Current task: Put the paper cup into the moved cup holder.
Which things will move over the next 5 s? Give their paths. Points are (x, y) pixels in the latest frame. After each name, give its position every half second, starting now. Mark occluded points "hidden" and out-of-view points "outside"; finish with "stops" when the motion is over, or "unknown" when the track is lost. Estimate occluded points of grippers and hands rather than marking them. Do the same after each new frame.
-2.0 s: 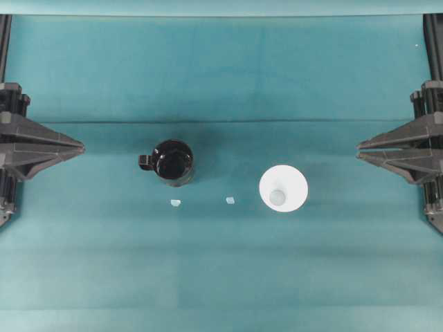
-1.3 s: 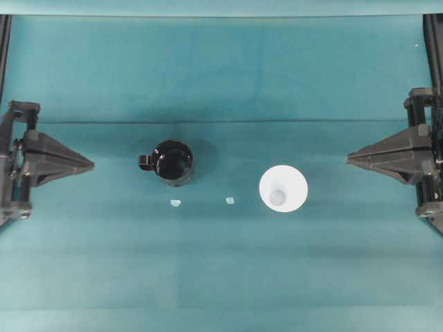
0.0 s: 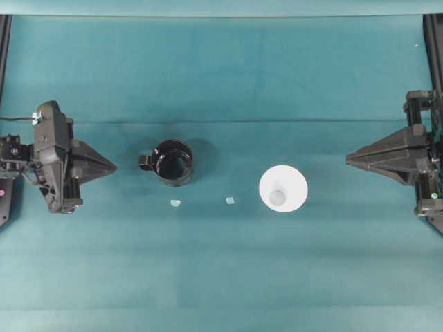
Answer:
black cup holder with handle: (171, 163) (171, 163) (171, 163) (171, 163) (171, 162) (173, 160) (178, 157) (200, 155) (217, 183) (225, 192) (226, 191)
robot's left gripper: (106, 167) (120, 167) (130, 164) (142, 160) (144, 160) (147, 159) (148, 158) (171, 157) (197, 190) stops

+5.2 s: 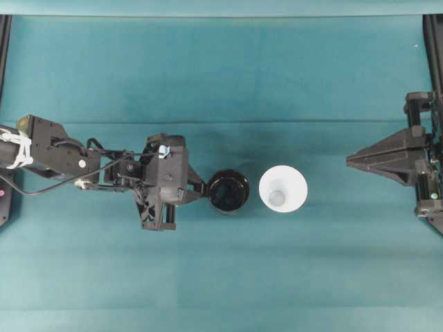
robot's left gripper: (199, 190) (199, 188) (188, 187) (163, 186) (128, 184) (119, 182) stops
robot's right gripper: (364, 156) (364, 156) (358, 160) (340, 158) (330, 161) (317, 162) (312, 157) (303, 163) (298, 167) (292, 166) (291, 167)

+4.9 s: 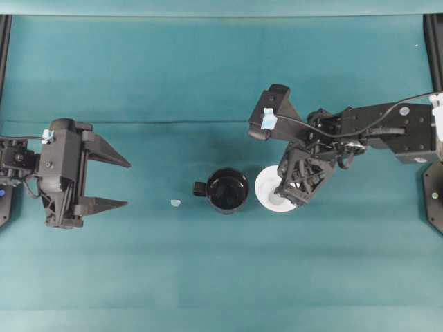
white paper cup: (278, 188) (280, 168) (257, 160) (236, 173) (223, 182) (225, 184) (226, 186) stops
robot's right gripper: (290, 166) (299, 151) (277, 137) (252, 147) (240, 160) (243, 162) (242, 163) (241, 163) (242, 163) (241, 156) (260, 148)

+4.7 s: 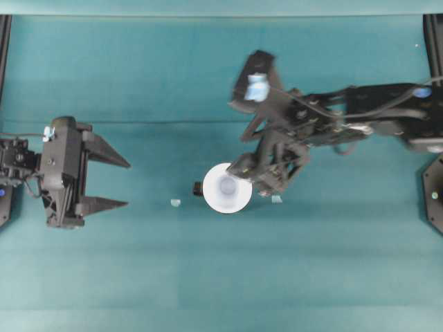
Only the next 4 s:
robot's right gripper: (246, 152) (266, 149) stops

